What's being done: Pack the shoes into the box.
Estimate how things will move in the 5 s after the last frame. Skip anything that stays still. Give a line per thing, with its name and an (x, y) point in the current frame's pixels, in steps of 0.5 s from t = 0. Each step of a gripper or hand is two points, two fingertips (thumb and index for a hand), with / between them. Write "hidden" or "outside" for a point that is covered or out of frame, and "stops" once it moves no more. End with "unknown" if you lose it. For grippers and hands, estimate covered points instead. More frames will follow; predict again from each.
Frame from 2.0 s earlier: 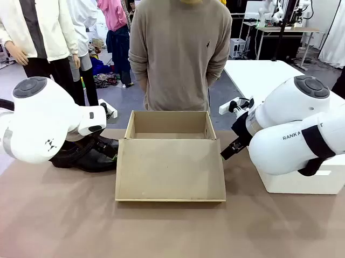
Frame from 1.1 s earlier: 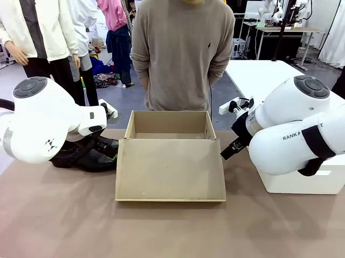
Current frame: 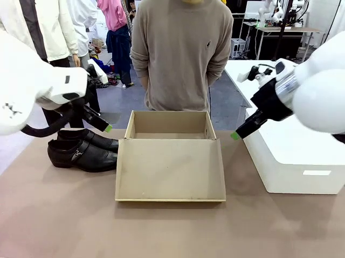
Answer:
white tissue paper: (297, 137) (297, 137) (297, 137) (297, 137) (297, 137) (298, 136) (298, 136) (283, 106) (257, 57) (214, 64) (174, 71)
hand on the left: outside outside outside (147, 117)/(143, 124) (143, 122)/(138, 129) (143, 120)/(138, 128) (144, 117)/(140, 125) (155, 94)/(151, 88) (174, 59)/(170, 28) (160, 32)/(162, 20) (140, 33)/(140, 33)
hand on the right: outside outside outside outside (235, 99)/(239, 104) (266, 112)/(271, 115) (305, 129)/(312, 129) outside outside outside (219, 32)/(220, 33)
robot's left gripper: (109, 129)/(94, 114) (89, 119)/(78, 102) (79, 119)/(71, 102) stops
robot's right gripper: (248, 124)/(233, 137) (267, 110)/(257, 124) (276, 106)/(269, 119) stops

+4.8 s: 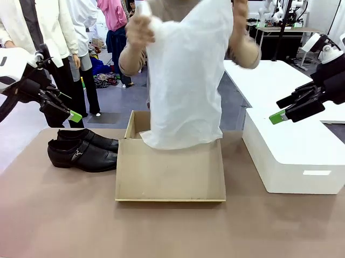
white tissue paper: (185, 77) (157, 62) (164, 40) (159, 68) (165, 91) (169, 111) (170, 129) (171, 146) (171, 149) (171, 148) (171, 143)
hand on the left: (147, 18)/(153, 23) (129, 55)/(122, 47) (106, 16)/(109, 39) (131, 99)/(133, 111) (134, 107)/(131, 118) (138, 104)/(130, 117) (148, 123)/(139, 139) (158, 141)/(148, 161) (160, 135)/(153, 150) (160, 127)/(156, 137) (160, 136)/(154, 145)
hand on the right: (232, 8)/(235, 1) (201, 69)/(197, 81) (203, 53)/(208, 49) (204, 86)/(205, 97) (201, 97)/(203, 108) (197, 104)/(201, 116) (189, 118)/(194, 135) (181, 133)/(188, 155) (178, 131)/(183, 146) (176, 126)/(179, 134) (173, 130)/(177, 141)

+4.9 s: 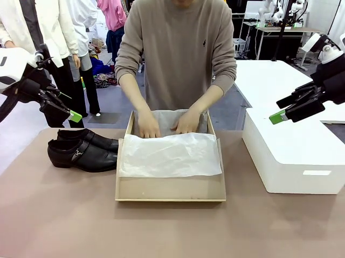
hand on the left: (160, 135)/(155, 143) (163, 136)/(154, 151) (163, 127)/(153, 145) (159, 104)/(152, 118) (129, 100)/(133, 109) outside outside outside outside outside outside
hand on the right: (171, 129)/(176, 139) (177, 133)/(183, 146) (178, 128)/(182, 141) (169, 106)/(171, 118) (195, 112)/(198, 119) outside outside outside outside outside outside
robot's left gripper: (79, 119)/(71, 102) (79, 119)/(71, 102) (76, 119)/(70, 102) (65, 113)/(66, 95) (61, 116)/(67, 100) (63, 118)/(69, 102) (63, 118)/(69, 102) (65, 117)/(71, 102) (68, 119)/(75, 106) (69, 125)/(75, 112) (69, 125)/(76, 113)

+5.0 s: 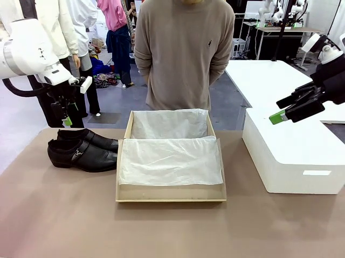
black leather shoe: (89, 141) (89, 141) (89, 141) (89, 141) (89, 141) (89, 141) (89, 141) (89, 141) (88, 140) (83, 130) (78, 114)
robot's left gripper: (69, 125)/(76, 113) (70, 127)/(76, 114) (72, 131)/(78, 119) (72, 133)/(77, 122) (73, 136)/(78, 125) (74, 139)/(79, 129) (76, 142)/(80, 134) (77, 140)/(78, 138) (76, 139)/(76, 138) (68, 124)/(68, 124) (64, 108)/(64, 108)

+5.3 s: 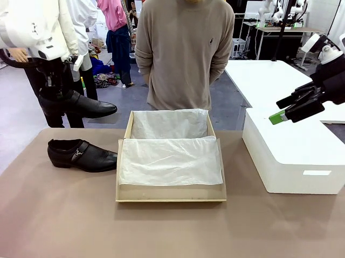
black leather shoe: (75, 105) (93, 99) (114, 99) (120, 101) (127, 102) (146, 104) (159, 110) (165, 117) (168, 122) (168, 125) (166, 127)
robot's left gripper: (62, 100)/(62, 99) (78, 94)/(78, 93) (98, 95)/(98, 94) (98, 96)/(98, 96) (107, 98)/(107, 98) (132, 100)/(132, 99) (144, 106)/(144, 105) (149, 113)/(149, 113) (153, 118)/(153, 117) (152, 120)/(152, 119) (152, 122)/(152, 121)

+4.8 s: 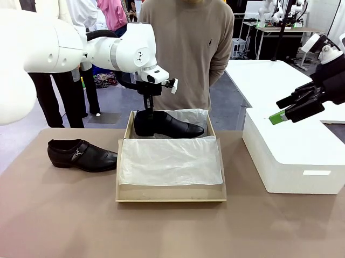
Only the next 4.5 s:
black leather shoe: (167, 125) (166, 129) (165, 132) (164, 135) stops
white tissue paper: (171, 147) (171, 146) (171, 146) (170, 146) (170, 146) (170, 146) (170, 142) (170, 134) (170, 133) (170, 141)
hand on the left: outside outside outside outside outside outside (147, 101)/(140, 111) (145, 87)/(139, 94) (148, 86)/(140, 93) (157, 105)/(143, 116)
hand on the right: outside outside outside outside outside outside (202, 104)/(207, 111) (203, 89)/(207, 96) (203, 86)/(208, 93) (201, 101)/(209, 111)
robot's left gripper: (152, 120)/(152, 120) (151, 123)/(151, 122) (151, 123)/(151, 122) (150, 122)/(149, 116) (145, 108)/(143, 97) (141, 107)/(140, 97) (143, 107)/(142, 98) (140, 103)/(140, 93) (112, 101)/(115, 90) (81, 110)/(88, 96)

